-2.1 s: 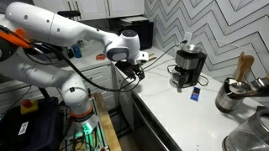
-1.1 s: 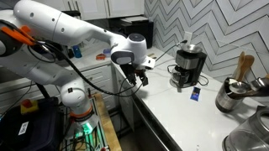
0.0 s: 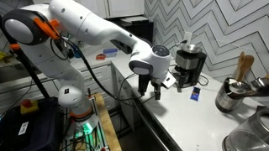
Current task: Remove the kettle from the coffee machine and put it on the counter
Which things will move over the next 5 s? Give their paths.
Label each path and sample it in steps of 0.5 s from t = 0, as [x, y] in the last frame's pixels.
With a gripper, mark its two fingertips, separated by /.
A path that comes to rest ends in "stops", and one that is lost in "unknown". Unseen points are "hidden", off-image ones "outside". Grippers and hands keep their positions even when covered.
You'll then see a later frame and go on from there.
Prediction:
gripper: [157, 99]/[155, 87] [158, 105]/[161, 93] [162, 103]/[169, 92] [165, 102]/[173, 92] [165, 102]/[174, 92] [172, 94]/[183, 86] [176, 86]/[189, 81] [178, 82]/[191, 78] [178, 78]/[191, 76] [180, 78]/[187, 77] [181, 78]/[187, 77]

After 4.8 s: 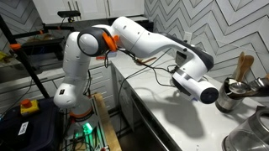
glass coffee carafe with black handle: [179, 78] [179, 78] [179, 78] [179, 78] [179, 78] [179, 78] [178, 78] [177, 79] [175, 80] [173, 81] [171, 84]
gripper: [181, 78]/[187, 77] [181, 78]/[185, 78] [180, 78]/[184, 78] [177, 76]/[177, 76] [177, 77]/[177, 77] [176, 78]/[176, 78] [173, 78]/[173, 78] [172, 80]/[172, 80] [172, 82]/[172, 82] [171, 81]/[171, 81] [168, 82]/[168, 82]

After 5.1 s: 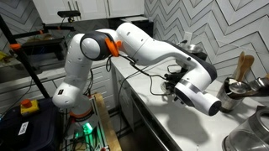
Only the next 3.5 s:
gripper: [167, 82]/[167, 82] [165, 84]/[165, 84] [162, 89]/[162, 89] [158, 91]/[164, 90] [158, 91]/[169, 88] [161, 93]/[172, 90] [164, 88]/[174, 82] [168, 79]/[176, 71]

